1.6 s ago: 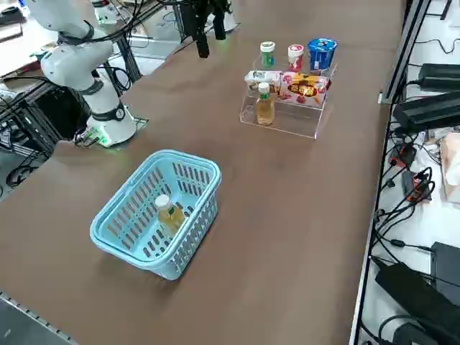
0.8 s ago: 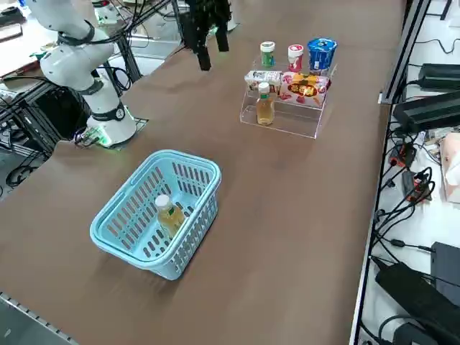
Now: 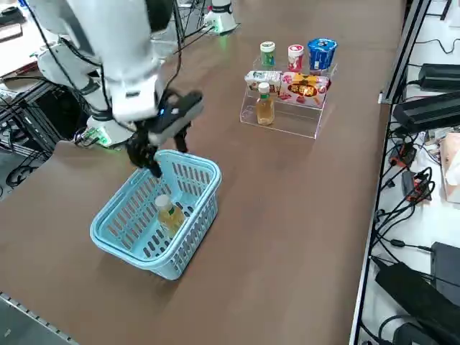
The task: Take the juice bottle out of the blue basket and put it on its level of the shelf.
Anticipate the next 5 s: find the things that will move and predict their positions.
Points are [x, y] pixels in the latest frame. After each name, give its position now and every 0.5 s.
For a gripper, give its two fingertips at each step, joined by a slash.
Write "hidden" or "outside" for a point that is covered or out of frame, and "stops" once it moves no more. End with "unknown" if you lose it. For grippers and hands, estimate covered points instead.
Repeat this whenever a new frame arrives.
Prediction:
juice bottle with white cap: [170, 216] [170, 216] [170, 216] [170, 216] [170, 216] [170, 216] [170, 216] [170, 216] [171, 217] [171, 217] [171, 198]
gripper: [158, 171]/[185, 148] [149, 198]/[176, 176] [150, 202]/[176, 179] [150, 213]/[175, 191] [152, 217]/[176, 195] [152, 218]/[176, 196] [150, 218]/[174, 197] [152, 218]/[173, 199] [155, 217]/[172, 202] stops

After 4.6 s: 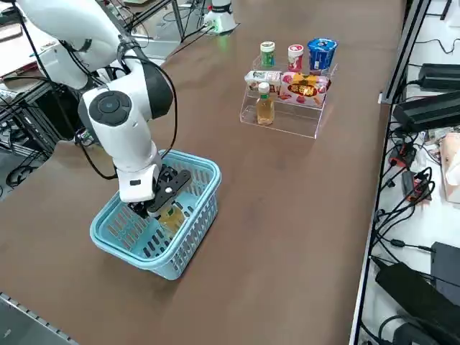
juice bottle with white cap: [171, 217] [171, 192] [172, 167] [172, 142] [207, 120] [242, 98] [271, 83] [282, 90] [293, 96] [293, 98] [293, 101]
gripper: [157, 216]/[170, 203] [158, 216]/[171, 203] [153, 196]/[166, 182] [153, 144]/[167, 129] [196, 90]/[202, 78] [240, 73]/[238, 62] [269, 74]/[262, 66] [286, 83]/[274, 77] [297, 91]/[284, 87] [300, 94]/[287, 89] [298, 96]/[286, 92]

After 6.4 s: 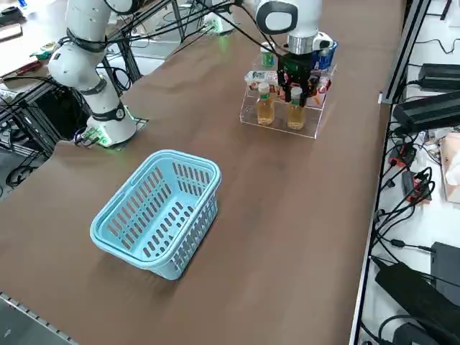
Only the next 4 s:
gripper: [302, 106]/[289, 102] [310, 104]/[288, 98] [315, 84]/[292, 77] [307, 42]/[285, 34] [271, 15]/[265, 3] [238, 27]/[244, 13] [206, 43]/[221, 26] [192, 41]/[210, 24] [188, 40]/[206, 25]

